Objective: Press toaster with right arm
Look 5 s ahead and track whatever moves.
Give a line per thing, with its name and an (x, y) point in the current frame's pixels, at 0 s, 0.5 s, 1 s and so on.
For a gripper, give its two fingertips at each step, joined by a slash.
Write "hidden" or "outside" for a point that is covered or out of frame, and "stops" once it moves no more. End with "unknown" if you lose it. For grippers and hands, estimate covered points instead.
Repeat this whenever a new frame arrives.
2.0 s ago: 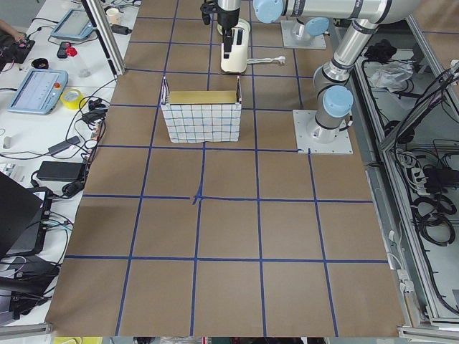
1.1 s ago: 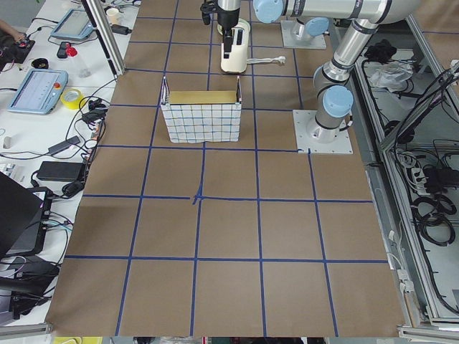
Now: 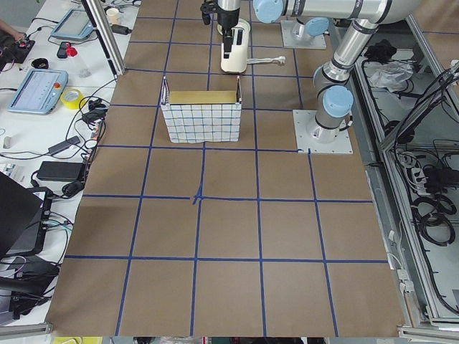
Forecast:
robot's right gripper: outside outside outside outside (236, 5)/(236, 5) (236, 10)/(236, 10) (236, 14)/(236, 14) (237, 18)/(237, 18) (237, 21)/(237, 21) stops

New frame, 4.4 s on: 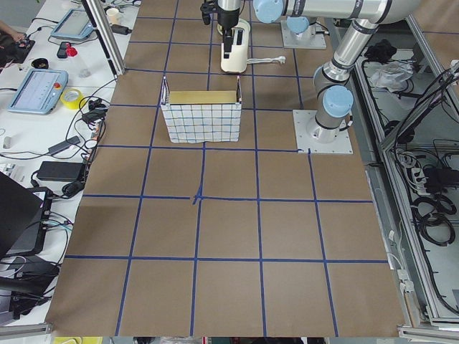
robot's right gripper: (237, 22)/(237, 22) (238, 22)/(238, 22) (237, 24)/(237, 24) (238, 25)/(238, 25) (238, 26)/(238, 26) (239, 26)/(239, 26) (239, 27)/(239, 27) (239, 29)/(239, 29) (238, 27)/(238, 27) (232, 11)/(232, 11) outside

